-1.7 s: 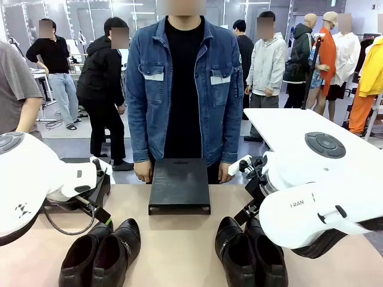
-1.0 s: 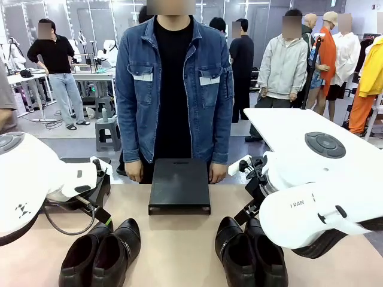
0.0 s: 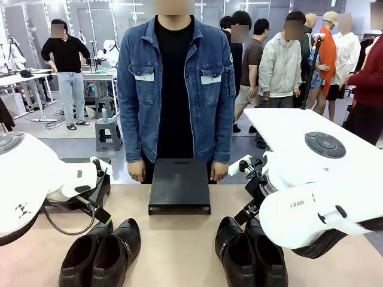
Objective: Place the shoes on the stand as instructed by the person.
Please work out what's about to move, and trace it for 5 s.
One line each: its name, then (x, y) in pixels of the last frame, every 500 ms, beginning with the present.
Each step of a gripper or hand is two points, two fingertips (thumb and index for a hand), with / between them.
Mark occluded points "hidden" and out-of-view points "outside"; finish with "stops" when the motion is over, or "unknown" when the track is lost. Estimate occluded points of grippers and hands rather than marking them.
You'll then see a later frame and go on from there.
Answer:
hand on the left: (144, 176)/(141, 181) (146, 176)/(143, 181) (148, 175)/(145, 180) (150, 174)/(147, 179) (153, 174)/(150, 178) (150, 164)/(146, 168) (142, 97)/(137, 96) (162, 130)/(162, 141) (167, 143)/(169, 157) (168, 143)/(169, 158) (170, 136)/(169, 153)
hand on the right: (211, 176)/(214, 181) (214, 177)/(216, 181) (216, 177)/(218, 181) (218, 177)/(221, 181) (221, 177)/(223, 181) (226, 176)/(228, 180) (214, 174)/(217, 177) (213, 169)/(215, 173) (213, 170)/(216, 174) (214, 173)/(216, 176) (217, 175)/(219, 179)
robot's left gripper: (107, 221)/(88, 207) (104, 199)/(85, 191) (67, 177)/(61, 180) outside outside outside outside outside outside outside outside
robot's right gripper: (259, 205)/(239, 220) (263, 178)/(241, 188) (287, 171)/(274, 165) (354, 182)/(359, 162) outside outside stops

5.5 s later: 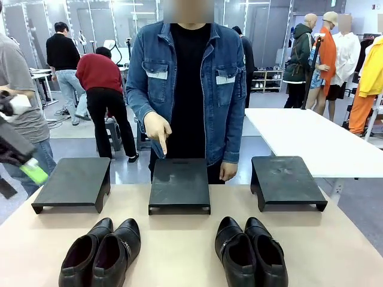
pair of black dress shoes: (100, 254) (100, 254) (100, 254) (100, 254) (100, 254) (100, 254) (98, 253) (92, 241) (85, 231) (87, 230) (98, 215)
hand on the left: (169, 135)/(166, 154) (172, 135)/(168, 153) (174, 134)/(169, 153) (175, 134)/(170, 153) (176, 134)/(171, 152) (176, 134)/(172, 152) stops
robot's left gripper: (44, 182)/(17, 194) (87, 218)/(51, 221) (105, 234)/(70, 239) (109, 244)/(75, 248) (109, 255)/(81, 258) (106, 263)/(86, 265) (98, 261)/(94, 262) (89, 243)/(86, 243) (86, 232)/(82, 232) (85, 236)/(82, 236) (98, 214)/(95, 214)

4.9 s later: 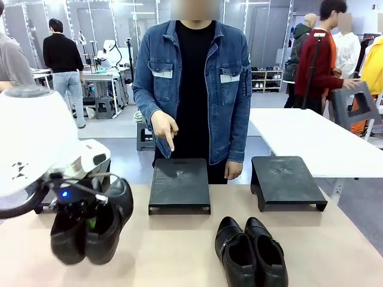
pair of black dress shoes: (91, 221) (128, 190) (158, 171) (175, 167) (179, 170) (180, 174) stops
hand on the left: (177, 133)/(173, 151) (178, 131)/(174, 148) (179, 130)/(175, 147) (179, 130)/(175, 147) (179, 131)/(175, 148) (178, 131)/(174, 149) (176, 132)/(172, 149) (164, 136)/(160, 150) (151, 149)/(146, 154) (152, 164)/(149, 169) (156, 167)/(153, 171)
robot's left gripper: (92, 224)/(89, 224) (127, 187)/(125, 187) (164, 171)/(162, 171) (178, 167)/(176, 167) (180, 169)/(178, 169) (180, 174)/(178, 174) (187, 173)/(173, 172) (192, 167)/(169, 166) stops

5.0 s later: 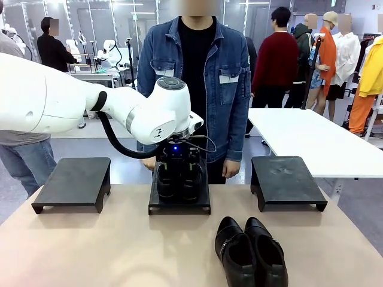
hand on the left: (156, 167)/(153, 171) (157, 168)/(153, 172) (157, 167)/(153, 172) (155, 162)/(152, 167) (148, 152)/(147, 157) (138, 147)/(132, 155) (126, 145)/(114, 154) (114, 142)/(95, 154) (115, 142)/(96, 153) (117, 140)/(96, 150) (120, 137)/(98, 148)
hand on the right: (223, 175)/(226, 178) (225, 175)/(228, 178) (225, 177)/(228, 181) (225, 179)/(228, 183) (225, 180)/(228, 183) (221, 177)/(224, 181) (215, 174)/(218, 178) (210, 171)/(213, 175) (208, 174)/(211, 177) (209, 176)/(212, 179) (214, 176)/(217, 180)
robot's left gripper: (190, 168)/(168, 167) (183, 152)/(159, 153) (134, 138)/(114, 151) (63, 145)/(57, 167) (6, 174)/(15, 199) (1, 189)/(13, 214) (0, 190)/(12, 214) (0, 190)/(12, 214) (0, 190)/(12, 214) (0, 190)/(12, 214) (28, 176)/(34, 201)

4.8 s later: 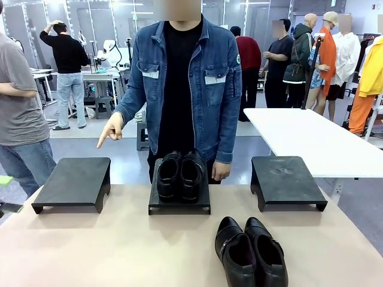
hand on the right: (212, 176)/(215, 180) (216, 176)/(219, 180) (219, 176)/(222, 180) (221, 175)/(224, 179) stops
robot's left gripper: (8, 185)/(19, 209) (72, 173)/(67, 199) (161, 181)/(137, 204) (218, 211)/(182, 222) (244, 231)/(206, 232) (273, 230)/(237, 234) (279, 240)/(245, 244) (276, 255)/(242, 257) (261, 264)/(251, 265) (262, 262)/(250, 262) (254, 257)/(251, 257)

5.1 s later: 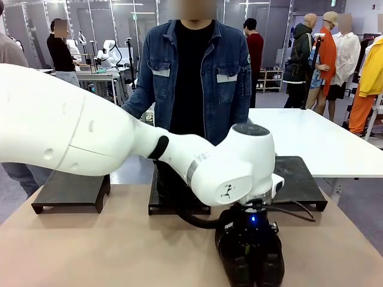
pair of black dress shoes: (250, 248) (234, 212) (176, 181) (100, 173) (59, 175) (54, 179) (55, 182) (56, 169) (63, 159) (70, 161) (72, 166)
hand on the left: (123, 136)/(101, 146) (123, 136)/(101, 146) (123, 136)/(103, 143) (123, 136)/(103, 142) (124, 135)/(102, 144) (124, 135)/(102, 144) (124, 135)/(102, 144) (123, 134)/(101, 143) (121, 131)/(99, 140) stops
robot's left gripper: (253, 252)/(250, 252) (236, 219)/(233, 219) (182, 179)/(180, 179) (95, 168)/(93, 167) (48, 175)/(45, 175) (50, 178)/(48, 178) (50, 180)/(48, 179) (51, 169)/(49, 169) (59, 159)/(57, 159) (66, 164)/(64, 164) (67, 170)/(65, 170)

